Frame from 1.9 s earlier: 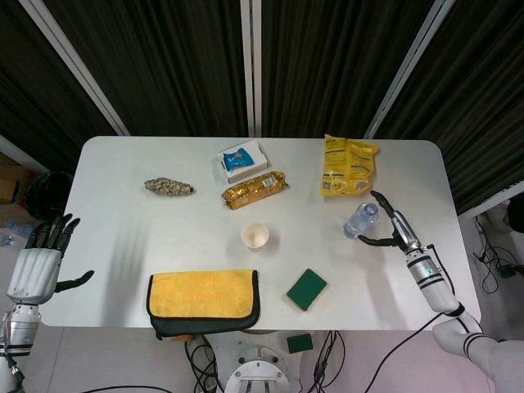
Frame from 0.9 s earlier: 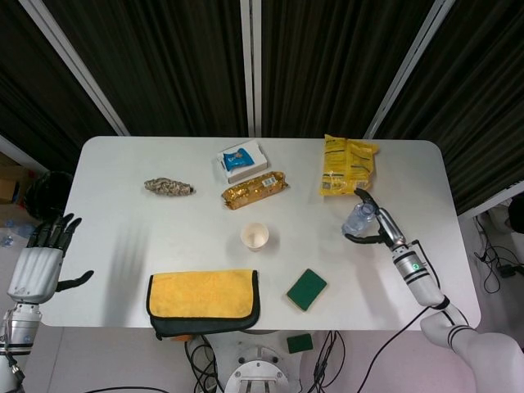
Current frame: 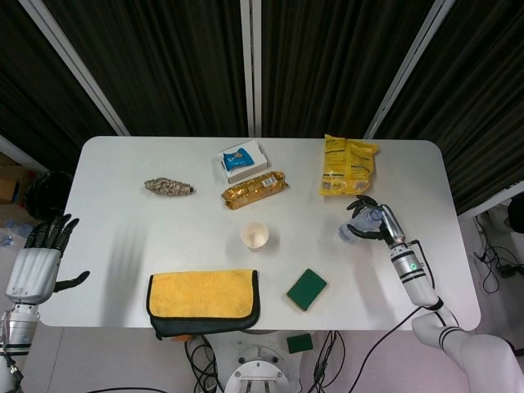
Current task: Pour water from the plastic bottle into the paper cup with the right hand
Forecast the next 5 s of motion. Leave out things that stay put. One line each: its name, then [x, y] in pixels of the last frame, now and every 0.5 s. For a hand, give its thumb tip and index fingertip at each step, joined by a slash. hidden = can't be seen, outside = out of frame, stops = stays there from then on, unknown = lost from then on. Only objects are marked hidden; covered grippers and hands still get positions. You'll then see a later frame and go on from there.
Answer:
clear plastic water bottle: [359, 224] [365, 220] [364, 215] [339, 210] [306, 205] [288, 212] [286, 214] [287, 213] [287, 208] [282, 207] [282, 205]
left robot hand: [89, 273]/[79, 219] [89, 273]/[79, 219] [87, 273]/[75, 220] [81, 273]/[68, 220] [77, 272]/[62, 218] [75, 271]/[59, 216] [73, 271]/[56, 216] [72, 271]/[55, 216] [70, 271]/[52, 216] stops
right robot hand: [347, 225]/[347, 209] [353, 220]/[354, 211] [350, 215]/[353, 207] [321, 216]/[325, 206] [289, 215]/[292, 196] [275, 223]/[274, 201] [273, 228]/[265, 206] [273, 228]/[264, 205] [273, 223]/[264, 201] [269, 221]/[258, 203] [269, 220]/[257, 202]

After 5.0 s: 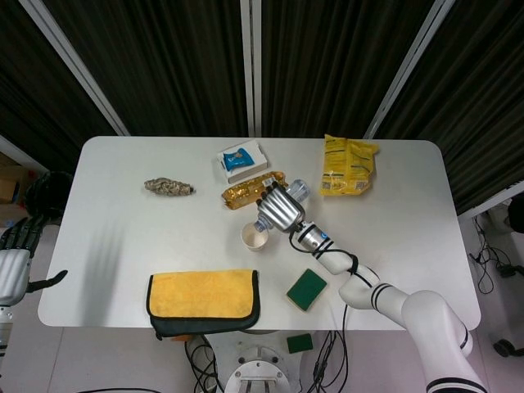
clear plastic water bottle: [282, 205] [283, 204] [283, 202] [284, 202] [284, 201] [285, 202] [279, 205] [310, 207] [341, 219] [348, 227] [349, 230]
left robot hand: [67, 271]/[49, 217] [67, 272]/[50, 217] [67, 272]/[51, 217] [67, 272]/[51, 218] [67, 273]/[51, 218] [67, 272]/[50, 218] [66, 273]/[49, 219] [72, 274]/[57, 219] [77, 275]/[65, 221] stops
right robot hand: [269, 220]/[257, 202] [269, 219]/[258, 202] [269, 218]/[258, 201] [270, 218]/[259, 200] [270, 218]/[259, 200] [270, 218]/[260, 198] [268, 220]/[262, 195] [294, 211]/[298, 201] [324, 221]/[329, 214] [332, 228]/[337, 222] [332, 234]/[335, 216]

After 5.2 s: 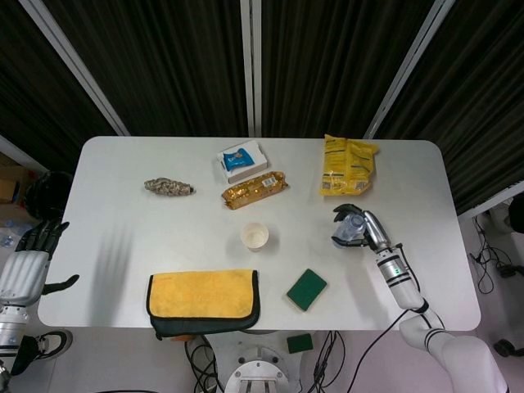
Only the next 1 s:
right robot hand: [332, 237]/[333, 210] [351, 245]/[356, 200] [392, 263]/[394, 211]

